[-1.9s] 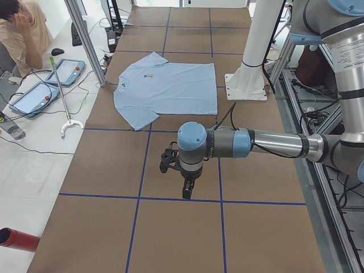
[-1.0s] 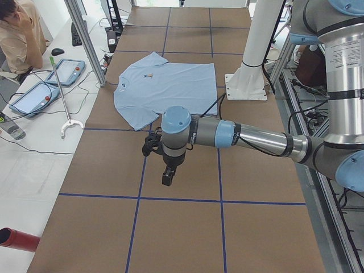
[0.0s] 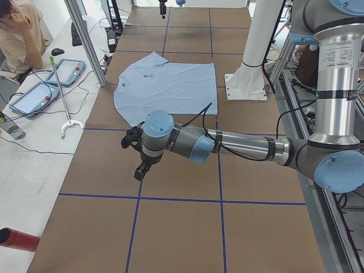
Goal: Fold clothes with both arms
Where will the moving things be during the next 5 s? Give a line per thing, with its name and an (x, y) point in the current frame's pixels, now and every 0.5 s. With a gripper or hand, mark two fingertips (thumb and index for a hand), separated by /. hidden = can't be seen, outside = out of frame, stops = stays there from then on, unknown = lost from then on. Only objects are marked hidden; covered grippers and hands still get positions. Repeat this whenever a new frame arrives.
robot's left gripper: (141, 177)/(154, 160) (141, 176)/(154, 160) (142, 176)/(154, 159) (142, 174)/(155, 158) (142, 174)/(155, 157) (143, 174)/(155, 158) (143, 174)/(156, 158) (143, 174)/(156, 157) (143, 174)/(156, 157) (143, 174)/(156, 157) (137, 168)/(150, 152)
robot's right gripper: (164, 20)/(162, 16) (154, 36)/(154, 32) (153, 49)/(154, 45) (155, 53)/(156, 50) (156, 54)/(156, 51) (155, 54)/(156, 52) (154, 53)/(154, 53) (150, 58)/(150, 58) (149, 67)/(149, 67) (148, 70)/(148, 70) (146, 71)/(148, 67)

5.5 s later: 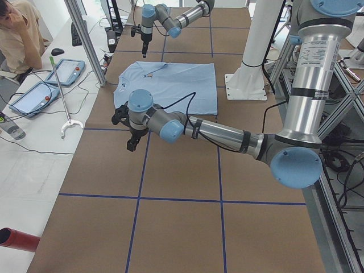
robot's left gripper: (134, 149)/(143, 133) (129, 138)/(134, 123) (128, 135)/(130, 123) (134, 133)/(136, 122) (136, 131)/(138, 122) (135, 131)/(136, 123) (135, 130)/(136, 124) (135, 122)/(135, 121) (138, 104)/(138, 104) (143, 97)/(143, 97) (144, 97)/(145, 94)
robot's right gripper: (145, 57)/(146, 50) (144, 36)/(144, 30) stops

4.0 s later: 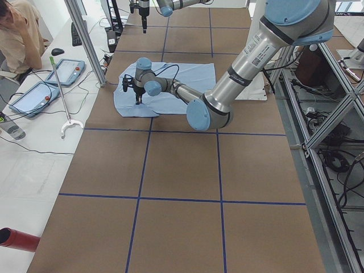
human hand on the left: (13, 16)/(10, 8) (13, 16)/(10, 8) (13, 16)/(11, 8) (14, 17)/(13, 9) (16, 19)/(16, 11) (18, 20)/(19, 13) (18, 20)/(19, 13) (19, 20)/(19, 13) (21, 19)/(21, 10) (24, 17)/(23, 8) (25, 18)/(24, 9)
robot's left gripper: (138, 104)/(138, 104) (143, 97)/(143, 97) (144, 97)/(145, 94) (151, 100)/(153, 90) (164, 103)/(167, 90) (186, 107)/(187, 94) (207, 109)/(205, 96) (214, 113)/(212, 104) (214, 115)/(212, 106) stops
robot's right gripper: (145, 33)/(144, 27) (145, 33)/(144, 27) (145, 33)/(144, 28) (150, 38)/(149, 32) (171, 47)/(172, 42) (197, 52)/(199, 49) (208, 56)/(210, 52) stops

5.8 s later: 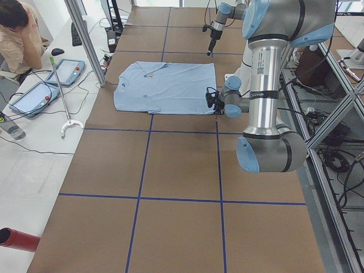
human hand on the left: (26, 19)/(25, 11) (26, 21)/(24, 13) (25, 22)/(24, 14) (26, 22)/(25, 14) (25, 21)/(23, 13) (23, 20)/(21, 11) (21, 19)/(19, 10) (18, 18)/(16, 10) (15, 17)/(13, 9) (15, 17)/(14, 10) (17, 21)/(18, 16)
robot's left gripper: (215, 114)/(214, 109) (215, 110)/(215, 109) (215, 107)/(215, 107) (216, 107)/(216, 107) (216, 107)/(216, 107) (216, 106)/(216, 106) (226, 92)/(226, 92) (229, 77)/(229, 77) (199, 78)/(199, 78) (175, 86)/(175, 86) (160, 97)/(160, 97)
robot's right gripper: (208, 56)/(210, 53) (211, 58)/(214, 54) (211, 61)/(215, 57) (211, 65)/(215, 61) (212, 65)/(214, 63) (213, 64)/(213, 64) (215, 54)/(215, 54) (215, 43)/(215, 43) (196, 42)/(196, 42) (176, 43)/(176, 43) (163, 47)/(163, 47)

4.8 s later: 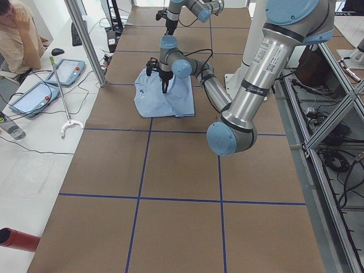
light blue t-shirt: (166, 92) (164, 92) (163, 92) (162, 92) (162, 92) (162, 92) (162, 92) (162, 92) (162, 92) (161, 93) (159, 95)
human hand on the left: (16, 18)/(15, 11) (19, 26)/(22, 24) (22, 35)/(28, 38) (25, 36)/(33, 41) (26, 34)/(34, 38) (23, 33)/(31, 38) (21, 32)/(28, 37) (26, 39)/(33, 43) (32, 45)/(39, 49) (34, 49)/(41, 53) (35, 52)/(42, 55)
human hand on the right: outside outside (15, 17)/(6, 21) (16, 15)/(7, 19) (16, 13)/(7, 17) (16, 14)/(8, 18) (16, 15)/(8, 19) (19, 15)/(11, 18) (22, 15)/(14, 17) stops
robot's left gripper: (165, 93)/(165, 93) (154, 102)/(154, 102) (147, 112)/(147, 111) (146, 113)/(146, 113) (151, 109)/(153, 103) (174, 113)/(176, 101) (187, 116)/(187, 106) (190, 117)/(190, 110) (191, 117)/(191, 112) (191, 114)/(191, 114) (185, 115)/(185, 115)
robot's right gripper: (168, 44)/(168, 44) (157, 53)/(157, 52) (153, 58)/(153, 58) (152, 60)/(152, 60) (149, 60)/(152, 56) stops

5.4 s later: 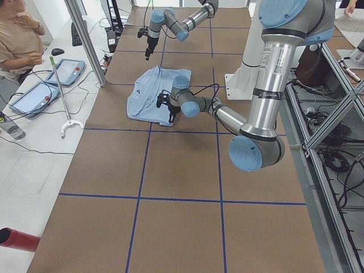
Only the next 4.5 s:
light blue t-shirt: (158, 96) (152, 100) (147, 105) (143, 108) stops
human hand on the right: (22, 15)/(14, 18) (21, 16)/(13, 18) (19, 16)/(11, 19) (18, 17)/(10, 20) (18, 18)/(10, 20) (18, 19)/(10, 22) (17, 20)/(10, 23) (17, 21)/(10, 24) (21, 23)/(14, 26) (32, 29)/(27, 33)
robot's left gripper: (171, 122)/(171, 122) (143, 133)/(143, 133) (117, 137)/(117, 137) (109, 137)/(113, 133) (114, 136)/(122, 126) (116, 135)/(124, 124) stops
robot's right gripper: (148, 60)/(152, 54) (148, 60)/(152, 54) (148, 60)/(152, 54) (150, 63)/(154, 57) (153, 75)/(157, 68) (158, 83)/(161, 77) (160, 85)/(162, 79) stops

